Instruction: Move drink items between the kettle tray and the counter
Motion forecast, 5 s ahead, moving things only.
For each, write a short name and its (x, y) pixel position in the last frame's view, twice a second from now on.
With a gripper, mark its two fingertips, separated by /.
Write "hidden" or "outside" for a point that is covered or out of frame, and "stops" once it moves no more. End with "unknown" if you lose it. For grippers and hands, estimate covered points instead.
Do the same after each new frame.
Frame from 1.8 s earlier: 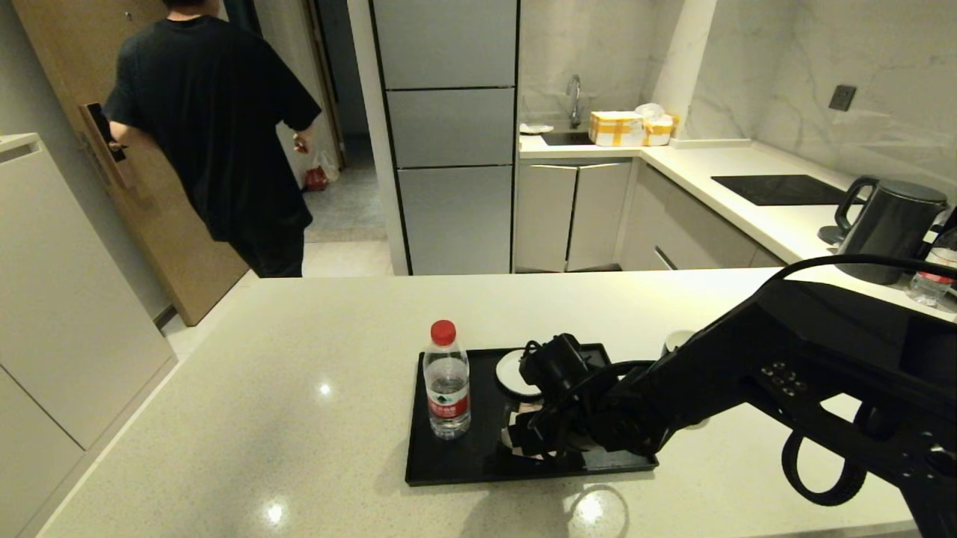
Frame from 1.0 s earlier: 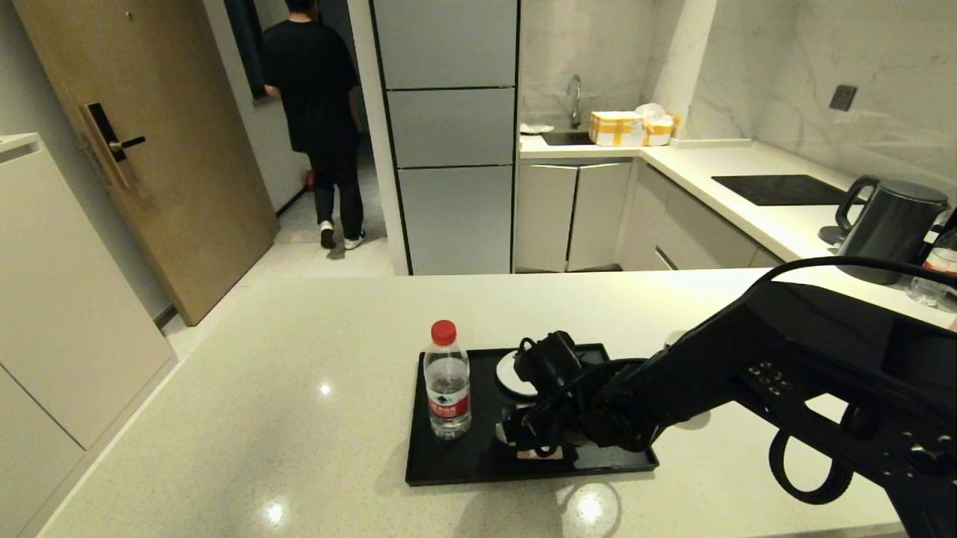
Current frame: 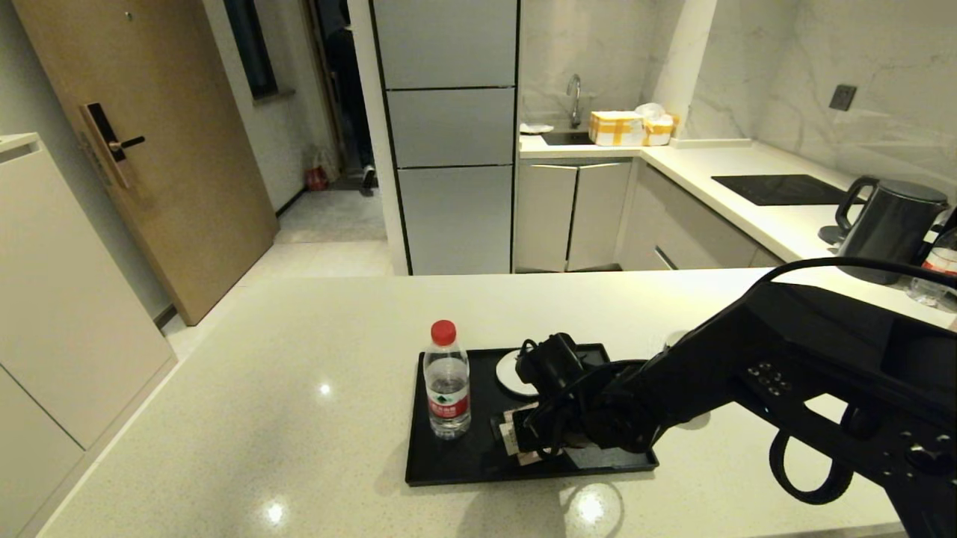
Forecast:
pink and black tea packet: (525, 435) (529, 434) (538, 433) (605, 395) (719, 424) (772, 440) (761, 427) (740, 429) stops
robot's right gripper: (515, 439)/(547, 430) (531, 437)/(534, 436) (540, 430)/(543, 430) (606, 389)/(609, 389) (729, 420)/(733, 421) (788, 438)/(792, 439) (762, 417)/(785, 424) (743, 417)/(801, 434) (753, 412)/(833, 429) (836, 443)/(864, 449) outside

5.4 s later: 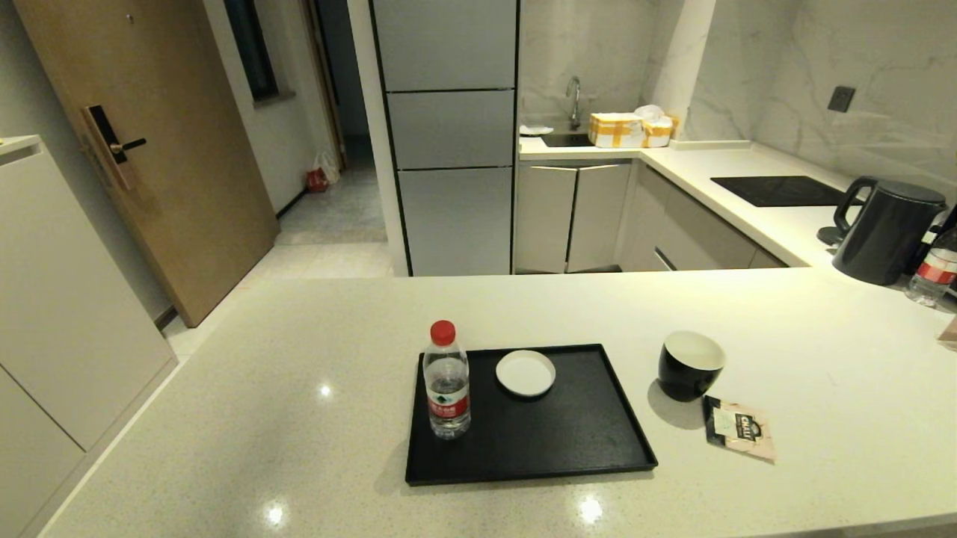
robot's right gripper: outside outside outside outside outside outside outside outside outside outside (814, 472)/(817, 473)

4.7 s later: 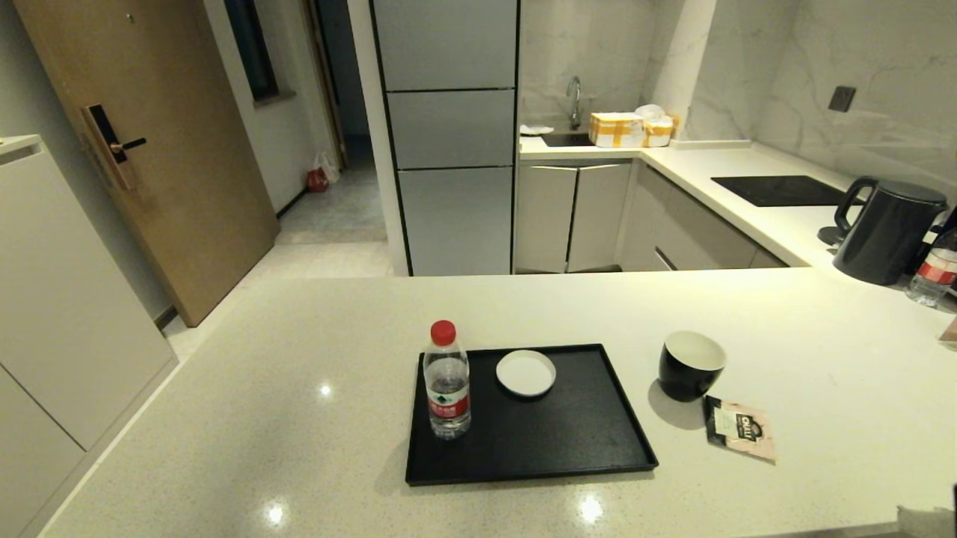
robot's right gripper: (900, 527)/(903, 528) (794, 456)/(796, 457) (775, 449)/(820, 472) (756, 436)/(818, 469) (735, 418)/(800, 450) (715, 415)/(780, 444) (712, 411)/(776, 441) (703, 405)/(763, 435) stops

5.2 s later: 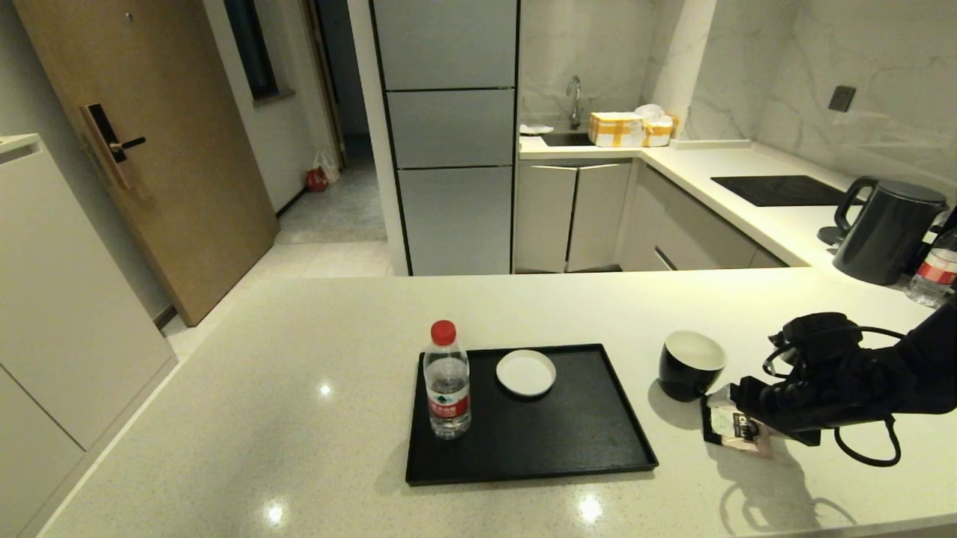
pink and black tea packet: (736, 426) (724, 422) (725, 421) (702, 406) (668, 397) (616, 411) (598, 416) (603, 416) (604, 415) (601, 413) (596, 411)
robot's right gripper: (706, 412)/(763, 440) (722, 423)/(747, 435) (733, 430)/(735, 431) (730, 405)/(732, 406) (672, 390)/(675, 390) (621, 408)/(623, 408) (602, 413)/(603, 413) (608, 409)/(610, 409) (612, 410)/(614, 410) (612, 410)/(614, 410) (599, 406)/(621, 406)

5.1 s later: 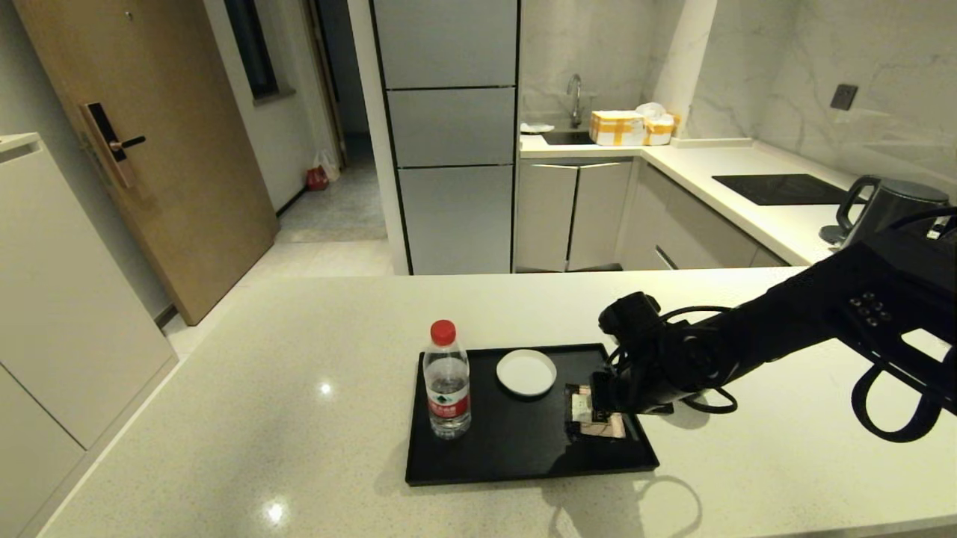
robot's right gripper: (590, 408)/(621, 408) (589, 398)/(641, 400) (657, 394)/(732, 409) (738, 439)/(818, 460) (761, 457)/(769, 459) (723, 448)/(725, 448) (742, 452)/(744, 452) (720, 457)/(722, 458) (714, 431)/(743, 435) (690, 448)/(737, 442) (673, 398)/(727, 392)

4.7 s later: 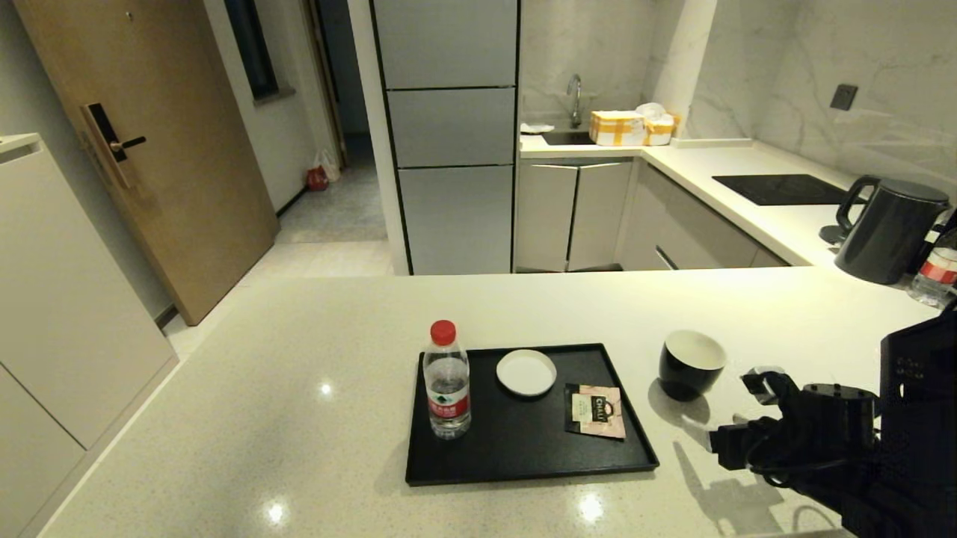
black cup with white interior: (691, 365) (691, 365) (691, 365) (691, 365) (691, 365) (691, 365) (690, 363) (690, 362) (691, 363) (665, 355) (622, 353)
robot's right gripper: (682, 428)/(731, 422) (670, 393)/(724, 387) (663, 383)/(718, 377) (658, 379)/(713, 373) (656, 376)/(711, 370) (653, 370)/(707, 364) (650, 369)/(704, 363) (653, 370)/(699, 365) (654, 371)/(699, 367) (630, 367)/(676, 359) (590, 370)/(636, 358)

